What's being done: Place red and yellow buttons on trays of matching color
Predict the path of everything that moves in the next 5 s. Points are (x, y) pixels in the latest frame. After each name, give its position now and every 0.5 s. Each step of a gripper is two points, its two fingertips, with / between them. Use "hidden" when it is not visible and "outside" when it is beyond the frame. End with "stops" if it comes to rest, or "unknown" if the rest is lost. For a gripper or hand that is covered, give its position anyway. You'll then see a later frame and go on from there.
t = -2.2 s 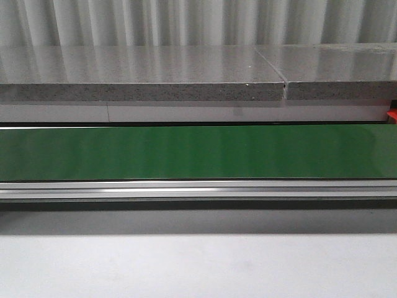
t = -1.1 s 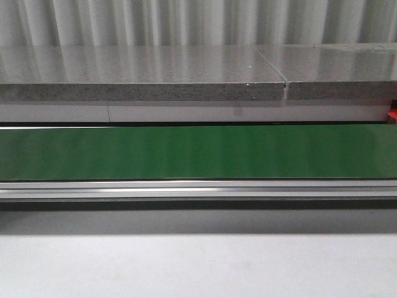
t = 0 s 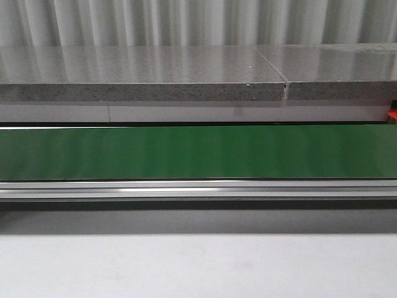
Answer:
red mushroom push button: hidden hidden hidden hidden hidden hidden hidden (7, 142) (19, 137) (31, 132) (45, 131)

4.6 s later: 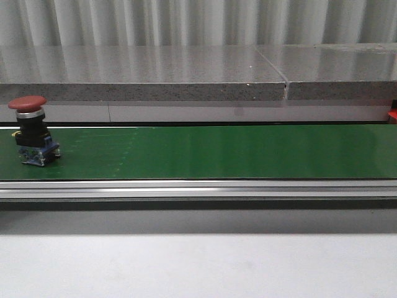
red mushroom push button: (34, 131) (48, 131) (63, 131) (82, 130) (99, 130) (116, 130) (136, 130) (154, 130) (171, 130) (189, 129) (207, 129)
yellow mushroom push button: hidden hidden hidden hidden hidden hidden hidden hidden (1, 146) (6, 138) (13, 129)

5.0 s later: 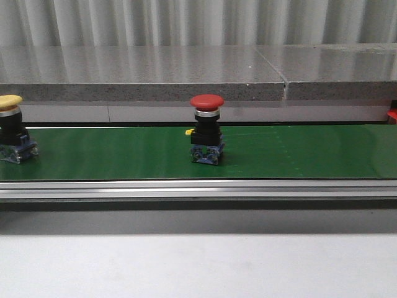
red mushroom push button: (207, 129) (222, 129) (239, 129) (259, 129) (275, 128) (289, 126) (311, 106) hidden hidden hidden hidden
yellow mushroom push button: (13, 129) (26, 129) (43, 129) (61, 129) (78, 128) (96, 128) (114, 128) (130, 128) (147, 127) (166, 127) (185, 127)
black robot gripper: outside outside outside (328, 114)/(388, 110) (317, 117)/(368, 112) (298, 123)/(335, 116) (294, 108)/(319, 101) outside outside outside outside

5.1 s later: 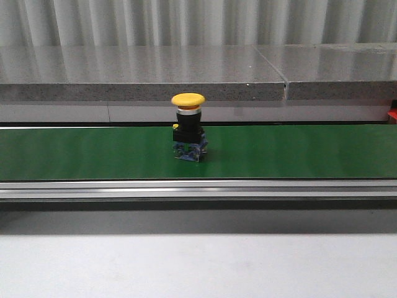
yellow mushroom push button: (189, 127) (206, 127) (228, 127) (245, 127) (262, 127) (279, 127) (298, 126) (313, 126) (328, 114) hidden hidden
black robot gripper: outside outside outside outside outside (335, 119)/(381, 112) (290, 138)/(337, 122) (291, 122)/(325, 115) (306, 109)/(340, 100) outside outside

